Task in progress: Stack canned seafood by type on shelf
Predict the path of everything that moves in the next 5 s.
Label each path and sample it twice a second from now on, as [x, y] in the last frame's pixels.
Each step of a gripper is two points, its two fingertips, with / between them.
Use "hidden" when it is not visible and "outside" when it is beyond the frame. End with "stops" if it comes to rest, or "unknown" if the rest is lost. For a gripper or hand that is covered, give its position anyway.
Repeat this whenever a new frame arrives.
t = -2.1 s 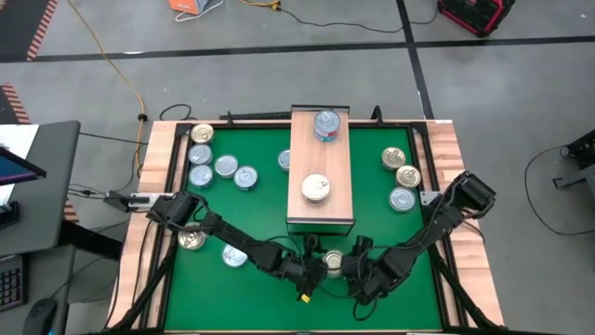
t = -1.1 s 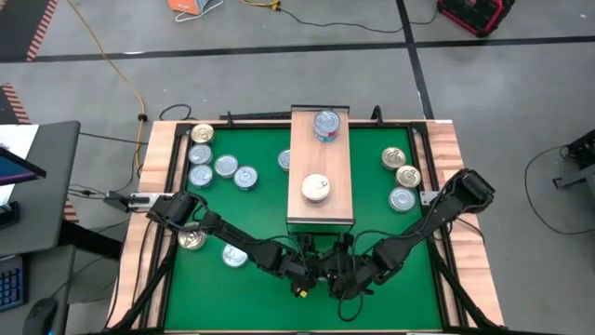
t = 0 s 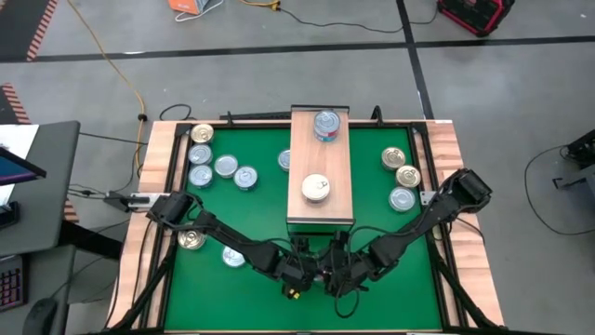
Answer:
pink-labelled can with gold lid: [317, 271] [314, 263] [312, 268] [309, 265] [308, 266] [307, 266] [306, 264] stops
robot's left gripper: [308, 256]/[303, 279] [304, 253]/[301, 277] [300, 253]/[298, 277] [293, 252]/[291, 277] [296, 243]/[296, 266] [308, 256]/[306, 280] [297, 254]/[293, 278] [297, 256]/[292, 280] [290, 255]/[287, 279] [305, 253]/[298, 278] [314, 255]/[306, 280]
robot's right gripper: [314, 266]/[318, 247] [314, 265]/[318, 247] [307, 266]/[310, 247] [312, 269]/[315, 249] [319, 261]/[326, 245] [311, 249]/[317, 233] [319, 265]/[325, 247] [308, 270]/[313, 251] [309, 270]/[314, 251] [329, 276]/[333, 257] [337, 280]/[341, 261]

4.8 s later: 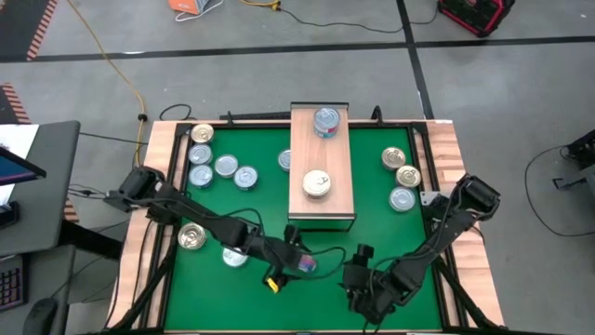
pink-labelled can with gold lid: [304, 262] hidden hidden [312, 263] [321, 226] [324, 177] [323, 171] [321, 175] [320, 179] [318, 183] [315, 179]
robot's left gripper: [310, 254]/[302, 279] [314, 254]/[303, 277] [309, 252]/[302, 268] [309, 259]/[302, 271] [321, 217]/[318, 230] [325, 165]/[322, 177] [324, 167]/[319, 178] [325, 163]/[322, 173] [320, 184]/[315, 194] [317, 184]/[315, 191] [314, 181]/[313, 188]
robot's right gripper: [337, 282]/[341, 263] [338, 280]/[342, 261] [338, 281]/[342, 263] [338, 281]/[343, 262] [337, 274]/[343, 256] [336, 272]/[343, 254] [335, 268]/[342, 250] stops

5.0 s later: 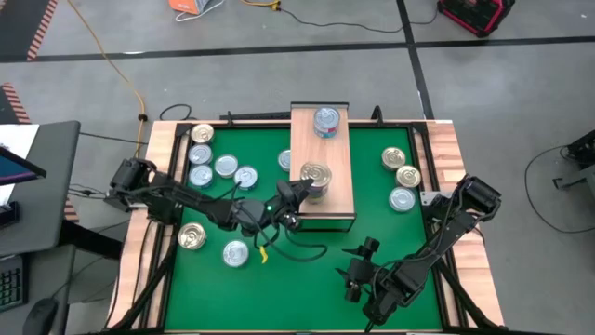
robot's left gripper: [314, 181]/[313, 188] [303, 172]/[304, 181] [306, 186]/[303, 194] [312, 187]/[307, 192] [312, 184]/[305, 192] [311, 186]/[304, 198] [312, 188]/[304, 203] [316, 184]/[309, 200] [319, 183]/[312, 199] [272, 190]/[270, 207] [233, 193]/[234, 208]

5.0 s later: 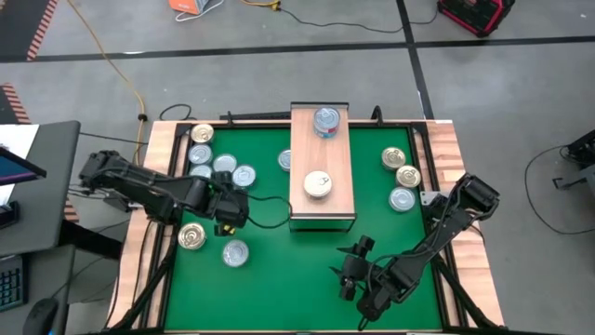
pink-labelled can with gold lid: hidden hidden hidden [235, 202] [266, 191] [297, 187] [315, 182] stops
robot's left gripper: [233, 193]/[234, 208] [222, 183]/[228, 198] [222, 189]/[228, 206] [231, 195]/[234, 204] [259, 183]/[260, 192] [297, 179]/[297, 187] [310, 175]/[310, 182] [311, 171]/[312, 177] [313, 173]/[314, 179] [313, 170]/[314, 181] [308, 170]/[308, 183]

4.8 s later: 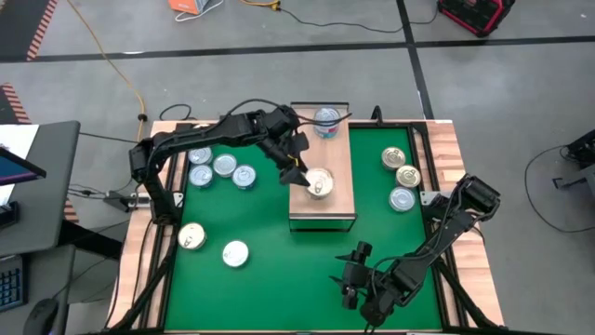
silver can: [235, 253] [235, 253] [235, 253] [236, 253] [249, 260] [264, 265] [271, 264] [281, 264] [290, 264] stops
robot's left gripper: [308, 173]/[308, 185] [308, 151]/[307, 170] [262, 211]/[260, 228] [235, 245]/[234, 261] [246, 254]/[244, 270] [281, 252]/[279, 269] [257, 247]/[258, 264] [256, 251]/[256, 268] [258, 257]/[258, 274] [266, 255]/[265, 272] [267, 256]/[266, 273]
robot's right gripper: [329, 276]/[335, 257] [332, 277]/[337, 258] [328, 278]/[334, 259] [297, 283]/[300, 263] [296, 283]/[298, 263] [301, 287]/[303, 267] [278, 281]/[281, 262] [276, 268]/[280, 250] [287, 274]/[290, 256] [284, 274]/[288, 256] [287, 268]/[289, 258]

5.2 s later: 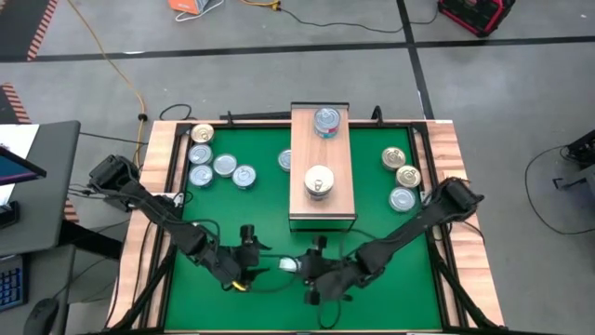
silver can: [290, 265] [303, 216] [317, 167] [330, 117] stops
robot's left gripper: [273, 250]/[272, 268] [275, 231]/[277, 248] [283, 215]/[285, 231] [285, 173]/[288, 192] [281, 162]/[284, 181] [282, 154]/[287, 172] [282, 154]/[287, 172] [283, 159]/[287, 177] [279, 158]/[284, 176] [267, 165]/[271, 181] [265, 159]/[270, 173]
robot's right gripper: [289, 270]/[291, 259] [304, 206]/[308, 196] [318, 135]/[323, 129] [327, 113]/[330, 109] [326, 112]/[328, 107] [324, 104]/[326, 102] [322, 107]/[324, 105] [322, 108]/[326, 105] [325, 101]/[331, 97] [336, 130]/[343, 119] [332, 198]/[337, 179]

